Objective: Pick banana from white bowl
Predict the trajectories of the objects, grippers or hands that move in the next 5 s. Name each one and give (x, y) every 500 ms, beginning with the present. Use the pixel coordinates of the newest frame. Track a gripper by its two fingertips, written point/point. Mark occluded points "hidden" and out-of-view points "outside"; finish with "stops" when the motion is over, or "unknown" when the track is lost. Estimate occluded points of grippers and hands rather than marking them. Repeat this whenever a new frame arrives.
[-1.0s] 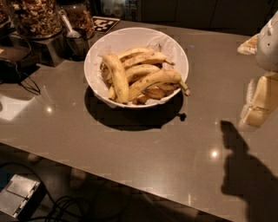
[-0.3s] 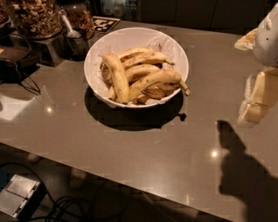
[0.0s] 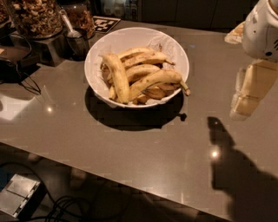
robot gripper: (238, 118)/(227, 40) (222, 113)/(208, 37) (211, 112)/(202, 36) (185, 107)/(177, 34) (171, 103)/(167, 39) (163, 99)/(161, 45) (160, 95)/(159, 51) (159, 95)/(159, 56) (158, 97)/(158, 60) (159, 88)/(160, 70) (159, 88)/(160, 72)

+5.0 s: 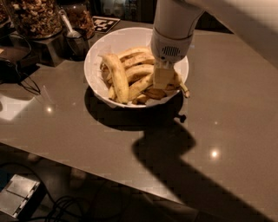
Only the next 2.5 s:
long-stemmed yellow banana: (156, 80) (159, 74) (163, 65) (167, 61) (179, 68) (188, 75)
robot gripper: (159, 88)/(160, 72) (163, 80)/(163, 65) (169, 73)/(169, 56) (175, 69)/(173, 51) (187, 76)/(184, 58) (196, 84)/(192, 65)

